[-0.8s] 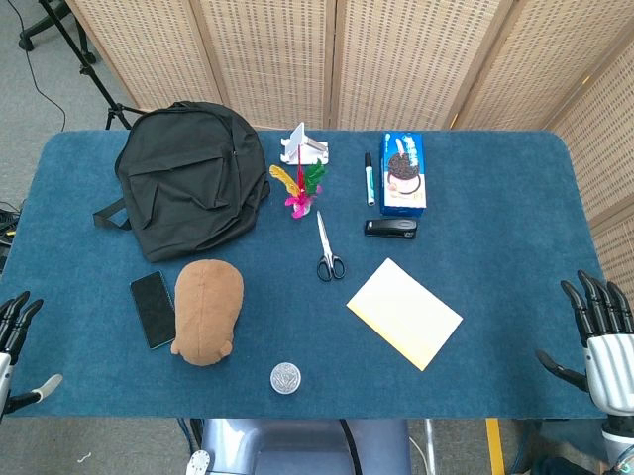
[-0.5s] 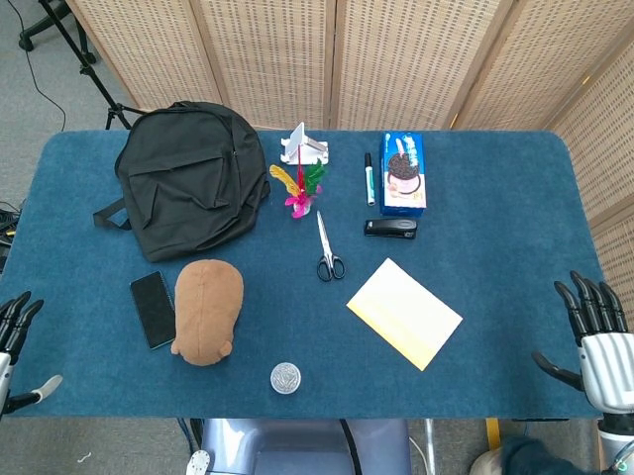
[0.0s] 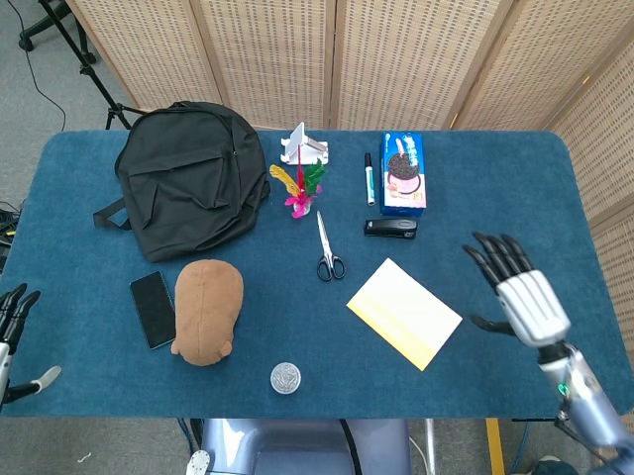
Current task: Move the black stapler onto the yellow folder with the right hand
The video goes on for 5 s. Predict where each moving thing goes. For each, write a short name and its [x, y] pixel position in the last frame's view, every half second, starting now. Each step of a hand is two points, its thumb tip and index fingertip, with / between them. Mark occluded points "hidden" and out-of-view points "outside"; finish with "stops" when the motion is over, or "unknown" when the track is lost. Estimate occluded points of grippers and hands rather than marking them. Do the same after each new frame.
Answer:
black stapler: [390, 229] [390, 229] [390, 229] [390, 229] [393, 230] [397, 216] [430, 276] [435, 317] [417, 321] [411, 321] [409, 322]
left robot hand: [59, 368]/[39, 292] [66, 354]/[48, 280] [63, 348]/[45, 275] [65, 348]/[47, 275] [67, 349]/[50, 276] [69, 351]/[52, 277] [73, 360]/[57, 285] [70, 368]/[56, 292] stops
right robot hand: [472, 318]/[464, 246] [398, 260]/[382, 204] [388, 254]/[375, 207] [395, 251]/[384, 210] [406, 243]/[396, 213] [405, 229]/[403, 201] [436, 287]/[438, 262] [443, 328]/[439, 302] [426, 331]/[421, 306] [420, 336]/[406, 295] [437, 343]/[420, 282]

